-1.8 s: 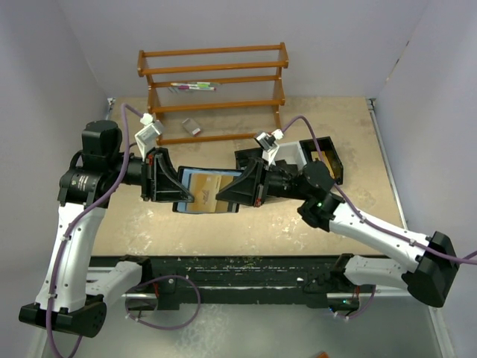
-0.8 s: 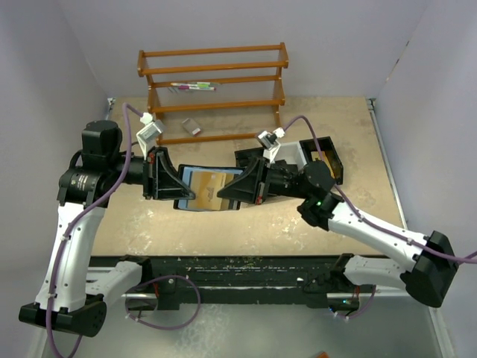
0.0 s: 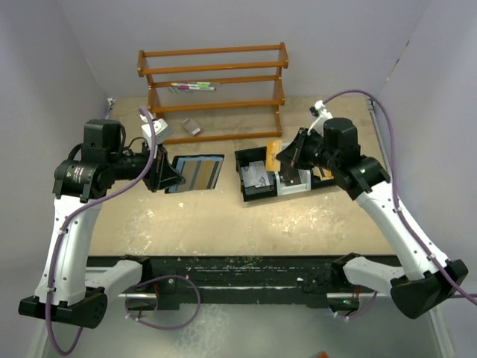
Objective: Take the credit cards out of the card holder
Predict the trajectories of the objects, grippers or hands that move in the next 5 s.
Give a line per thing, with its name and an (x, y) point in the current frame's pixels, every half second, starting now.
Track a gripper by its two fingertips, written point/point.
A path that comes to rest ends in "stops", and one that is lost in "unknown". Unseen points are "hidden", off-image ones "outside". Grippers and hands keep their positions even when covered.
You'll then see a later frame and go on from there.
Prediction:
black card holder with blue sleeves: (195, 174) (193, 177) (192, 179) (193, 180) (194, 179) (203, 173) (212, 162) (211, 167) (203, 184) (187, 210) (182, 205)
gold credit card: (274, 155) (309, 161) (324, 165) (323, 166) (322, 166) (322, 165) (322, 165) hidden hidden (322, 165) (322, 165)
gold credit card with black stripe: (206, 175) (205, 178) (205, 181) (205, 182) (207, 181) (216, 175) (227, 163) (226, 167) (219, 180) (201, 201) (195, 195)
gold credit card: (187, 175) (184, 179) (183, 181) (184, 182) (186, 181) (194, 175) (202, 163) (199, 170) (191, 189) (177, 221) (173, 216)
robot's left gripper: (185, 178)/(185, 179) (182, 182)/(182, 183) (181, 184)/(181, 186) (180, 184)/(181, 185) (182, 183)/(183, 185) (188, 177)/(189, 178) (197, 165)/(197, 166) (195, 173)/(195, 174) (182, 170)/(189, 193) (184, 183)/(188, 200) (190, 196)/(190, 197)
robot's right gripper: (279, 155)/(279, 155) (323, 159)/(323, 159) (328, 159)/(328, 159) (315, 164)/(316, 164) (318, 159)/(328, 161) (296, 127)/(318, 129) (242, 174)/(248, 160) (222, 174)/(222, 171) (215, 178)/(215, 178) (200, 210)/(200, 209) (191, 206)/(191, 205)

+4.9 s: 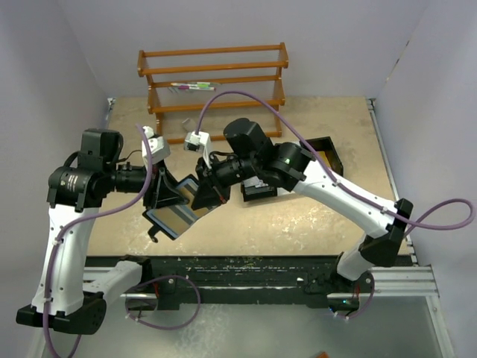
black card holder with blue sleeves: (181, 207) (184, 201) (191, 185) (191, 188) (201, 213) (203, 220) (198, 209) (203, 189) (208, 181) (211, 188) (210, 192)
gold credit card with black stripe: (195, 198) (195, 187) (199, 169) (192, 174) (193, 202) (195, 208) (191, 198) (192, 180) (195, 174) (200, 187) (199, 192)
gold credit card: (171, 217) (178, 213) (185, 201) (189, 204) (205, 224) (207, 230) (202, 219) (211, 201) (218, 193) (223, 200) (224, 201)
robot's left gripper: (188, 192)/(190, 199) (195, 190)/(195, 190) (194, 170)/(194, 170) (190, 169)/(191, 192) (189, 187)/(190, 201) (189, 189)/(191, 205) (193, 202)/(193, 203) (196, 174)/(196, 174) (197, 166)/(197, 166) (201, 181)/(199, 191) (199, 196)/(198, 198)
robot's right gripper: (192, 206)/(192, 205) (206, 197)/(209, 183) (208, 182)/(207, 171) (200, 177)/(200, 176) (201, 204)/(201, 203) (202, 210)/(202, 210) (194, 203)/(194, 202) (224, 171)/(237, 154) (211, 179)/(219, 166) (216, 185)/(216, 184) (219, 191)/(219, 191)

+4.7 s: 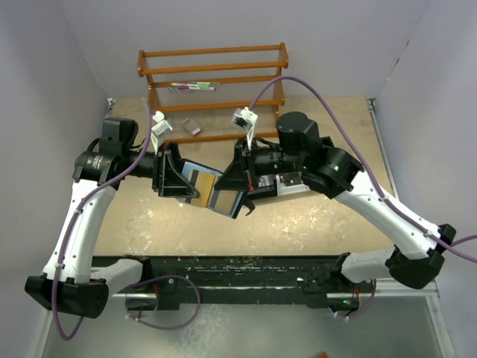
black card holder with blue sleeves: (211, 189) (210, 194) (209, 198) (209, 198) (208, 182) (207, 177) (204, 179) (203, 180) (203, 180) (199, 173) (195, 167)
gold credit card with black stripe: (199, 188) (199, 194) (198, 199) (198, 200) (198, 185) (198, 180) (197, 182) (198, 183) (207, 182) (251, 174) (296, 165)
gold credit card: (224, 199) (224, 202) (224, 204) (225, 202) (225, 183) (224, 178) (222, 178) (221, 180) (220, 181) (216, 174) (211, 166)
robot's left gripper: (202, 185)/(200, 193) (199, 197)/(198, 199) (199, 198)/(198, 201) (198, 201)/(198, 202) (198, 184)/(198, 185) (199, 180)/(198, 180) (197, 182)/(197, 183) (197, 184)/(197, 184) (197, 185)/(196, 186) (196, 181)/(196, 182) (189, 172)/(189, 173)
robot's right gripper: (215, 184)/(216, 183) (218, 194)/(219, 193) (213, 191)/(214, 191) (219, 181)/(226, 170) (249, 179)/(252, 159) (213, 196)/(219, 185) (205, 191)/(208, 183) (201, 187)/(202, 185) (210, 184)/(210, 184) (254, 172)/(254, 172) (298, 167)/(299, 167)

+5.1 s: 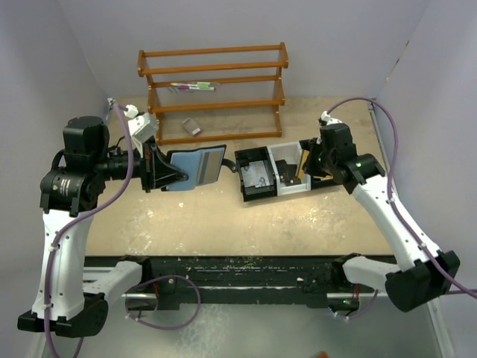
black card holder with blue sleeves: (194, 168) (196, 177) (196, 180) (197, 179) (199, 177) (200, 179) (199, 183) (197, 185) (197, 188) (194, 191) (191, 178)
gold credit card with black stripe: (303, 163) (319, 164) (321, 166) (321, 165) hidden hidden (321, 165) (321, 165) (321, 165) hidden hidden
gold credit card: (209, 167) (212, 177) (212, 180) (213, 179) (216, 179) (219, 181) (218, 185) (216, 189) (211, 193) (195, 194) (186, 182)
robot's left gripper: (188, 173)/(188, 174) (188, 181)/(188, 182) (187, 184)/(187, 185) (187, 183)/(187, 185) (189, 180)/(189, 182) (188, 181)/(188, 183) (186, 186)/(186, 187) (185, 189)/(185, 190) (185, 189)/(184, 191) (188, 185)/(188, 186) (183, 163)/(187, 177)
robot's right gripper: (304, 166)/(305, 166) (326, 154)/(326, 154) (330, 159)/(330, 159) (318, 154)/(330, 154) (256, 152)/(271, 138) (238, 190)/(236, 172) (234, 184)/(234, 183) (227, 186)/(227, 181) (224, 196)/(221, 182) (210, 202)/(208, 196) (203, 176)/(203, 175)

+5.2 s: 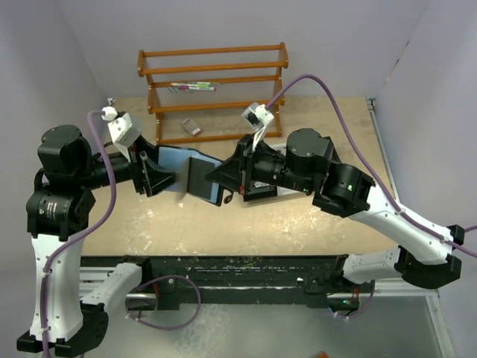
black card holder with blue sleeves: (189, 174) (199, 169) (203, 179) (203, 193) (202, 196) (204, 181) (204, 183) (205, 179) (206, 173) (205, 166) (198, 167)
gold credit card: (183, 177) (186, 168) (186, 175) (183, 190) (182, 194) (185, 182) (186, 184) (188, 180) (190, 174) (191, 168) (185, 170)
robot's left gripper: (178, 159)/(186, 175) (171, 159)/(184, 185) (180, 160)/(189, 184) (189, 191)/(189, 191) (188, 195)/(187, 195) (191, 183)/(191, 184) (192, 183)/(192, 184) (192, 187)/(189, 199) (192, 191)/(192, 191) (190, 175)/(190, 175) (174, 172)/(174, 172)
robot's right gripper: (208, 172)/(208, 171) (220, 165)/(221, 165) (214, 182)/(215, 181) (221, 192)/(222, 191) (221, 197)/(224, 188) (227, 182)/(232, 173) (214, 193)/(216, 185) (218, 191)/(218, 190) (222, 196)/(222, 191) (237, 170)/(250, 157) (221, 170)/(232, 155)

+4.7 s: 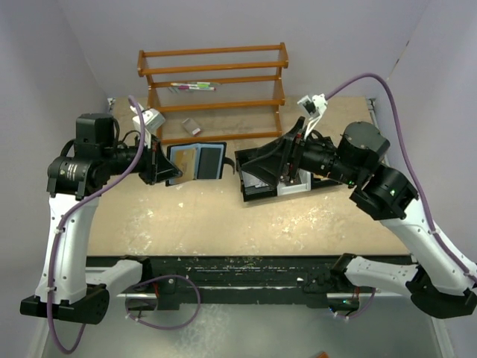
black card holder with blue sleeves: (196, 163) (199, 171) (202, 177) (205, 180) (204, 185) (204, 187) (206, 188) (199, 174) (190, 165) (187, 169) (188, 173)
gold credit card: (183, 166) (187, 173) (191, 180) (194, 184) (193, 189) (195, 191) (202, 191) (226, 182) (276, 167) (312, 160) (317, 163)
robot's left gripper: (181, 172)/(181, 172) (178, 175)/(178, 175) (189, 187)/(189, 187) (191, 194)/(191, 194) (191, 197)/(191, 197) (190, 199)/(190, 200) (189, 199)/(189, 199) (188, 182)/(188, 182) (175, 174)/(175, 174) (172, 179)/(172, 179) (173, 184)/(173, 184)
robot's right gripper: (242, 165)/(256, 150) (203, 186)/(212, 175) (201, 190)/(206, 181) (207, 196)/(208, 187) (201, 197)/(200, 194) (202, 195)/(202, 195) (205, 195)/(205, 195) (229, 186)/(229, 186) (281, 162)/(281, 162) (315, 165)/(315, 165) (327, 147)/(328, 147)

